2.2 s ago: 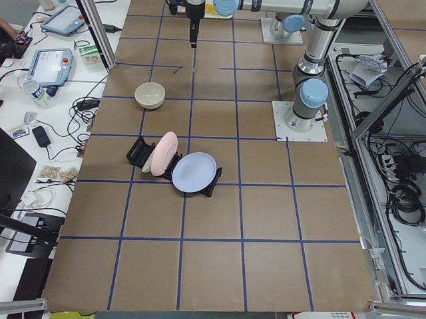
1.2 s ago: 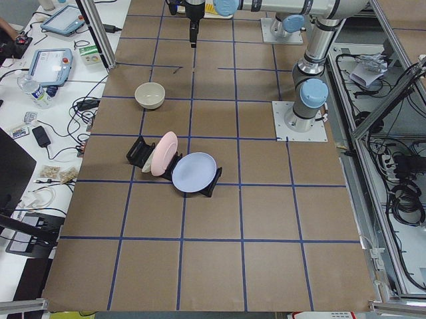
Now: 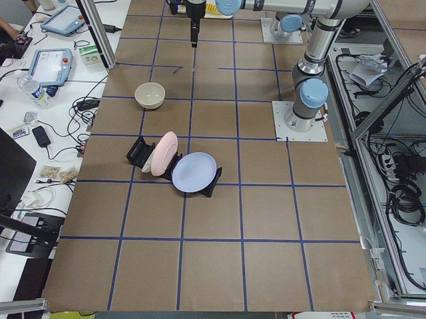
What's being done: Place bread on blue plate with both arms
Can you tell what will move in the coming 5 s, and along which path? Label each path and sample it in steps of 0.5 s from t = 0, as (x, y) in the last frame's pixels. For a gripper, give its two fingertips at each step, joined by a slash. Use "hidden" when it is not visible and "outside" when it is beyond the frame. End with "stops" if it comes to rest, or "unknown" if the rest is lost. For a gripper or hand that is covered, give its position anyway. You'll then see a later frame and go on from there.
blue plate: (194, 172) (194, 172) (194, 172) (194, 172) (194, 172) (194, 172) (194, 172) (194, 172) (198, 167) (207, 158) (204, 132)
right gripper: (194, 47)/(194, 43) (195, 70)/(198, 65) (204, 110)/(210, 104) (210, 143)/(217, 137) (213, 172)/(220, 165) (214, 184)/(221, 177) (212, 184)/(219, 177) (211, 184)/(217, 178) (215, 177)/(221, 171) (223, 164)/(229, 159) (217, 138)/(223, 133)

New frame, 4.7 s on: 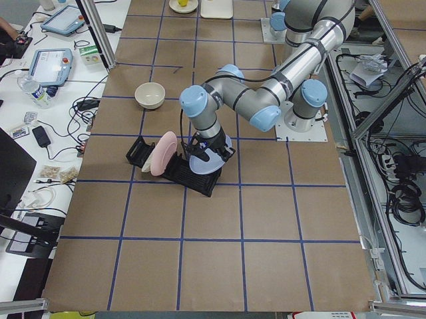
blue plate: (210, 154) (200, 118) (190, 82) (185, 65) (187, 64) (189, 64) stops
yellow ridged bread: hidden hidden hidden hidden (198, 14) (197, 28) (196, 41) (194, 55) (192, 63) (191, 68) (191, 68)
right gripper: (226, 159)/(232, 154) (212, 125)/(217, 120) (198, 91)/(203, 86) (195, 74)/(199, 70) (201, 71)/(206, 69) (204, 61)/(208, 57) (207, 51)/(210, 46) (209, 42)/(211, 36) (197, 42)/(199, 36) (188, 42)/(189, 38) (188, 44)/(189, 39)
left gripper: outside outside outside outside (193, 15)/(194, 11) (192, 29)/(193, 24) (191, 42)/(192, 38) (190, 55)/(191, 51) (188, 59)/(189, 55) (185, 50)/(185, 45) (181, 34)/(182, 29)

